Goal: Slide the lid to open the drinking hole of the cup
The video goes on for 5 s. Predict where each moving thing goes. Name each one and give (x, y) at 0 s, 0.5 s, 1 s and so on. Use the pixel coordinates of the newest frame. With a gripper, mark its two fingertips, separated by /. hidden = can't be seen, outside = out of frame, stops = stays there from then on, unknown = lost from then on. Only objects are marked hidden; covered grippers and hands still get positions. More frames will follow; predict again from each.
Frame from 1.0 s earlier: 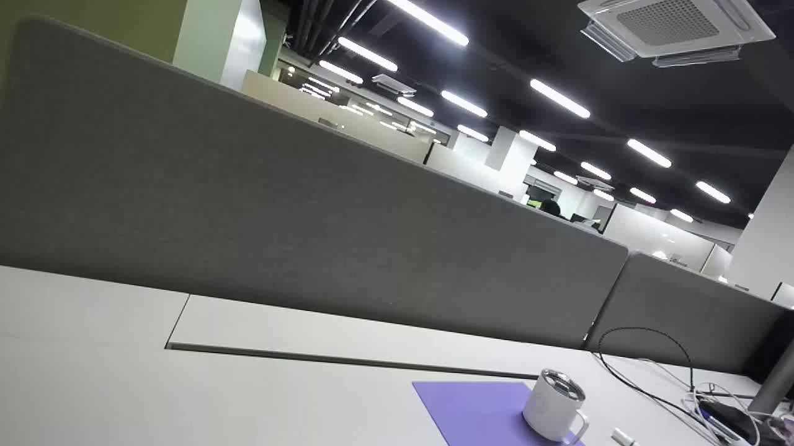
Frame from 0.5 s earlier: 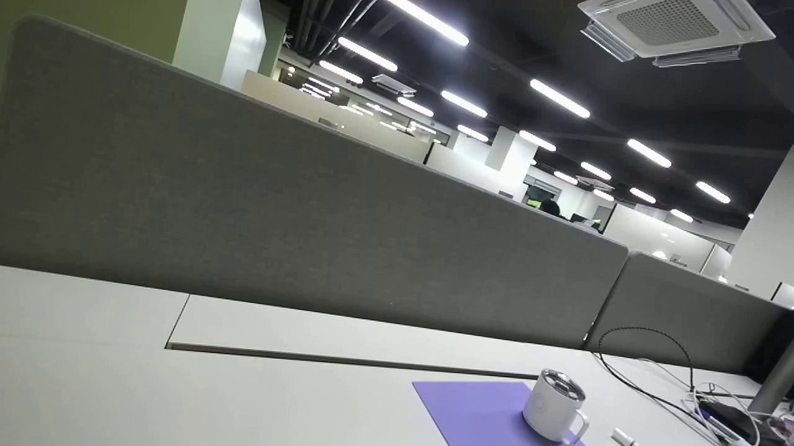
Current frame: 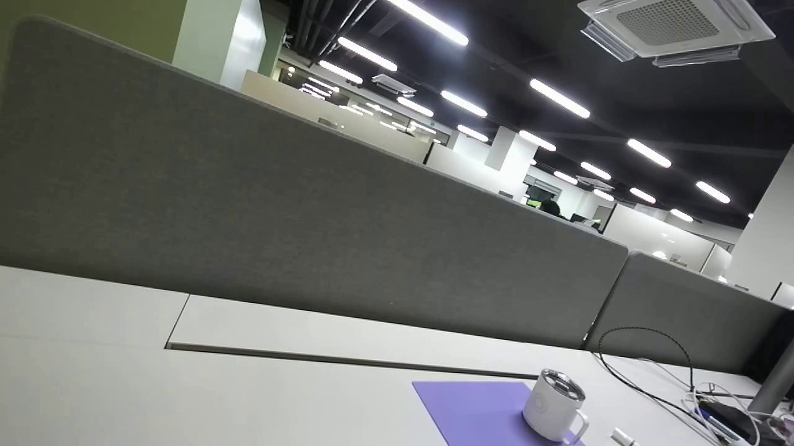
black robot gripper: outside (687, 295)/(683, 292) (638, 314)/(635, 312) (632, 317)/(630, 314) (610, 336)/(608, 333) (588, 349)/(587, 346) (579, 361)/(577, 359) (582, 368)/(579, 366) (577, 376)/(575, 373) (569, 388)/(568, 385) (564, 386)/(563, 384)

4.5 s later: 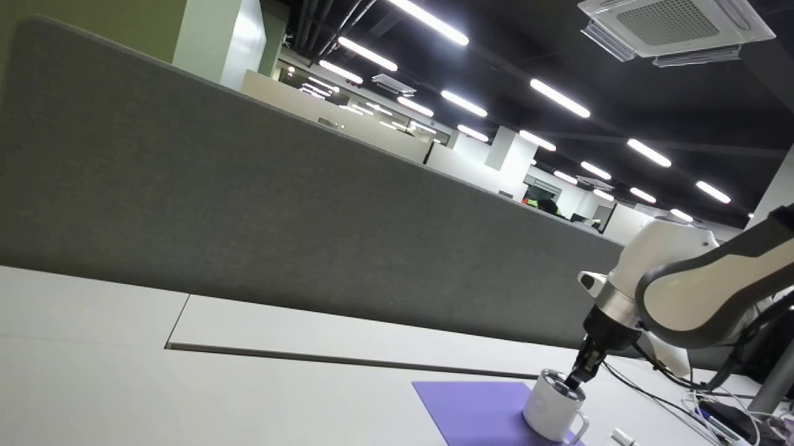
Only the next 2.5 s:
black robot gripper: (569, 388)/(568, 385) (564, 386)/(563, 384) (559, 385)/(558, 383) (561, 375)/(560, 373) (577, 348)/(576, 345) (593, 332)/(591, 330)

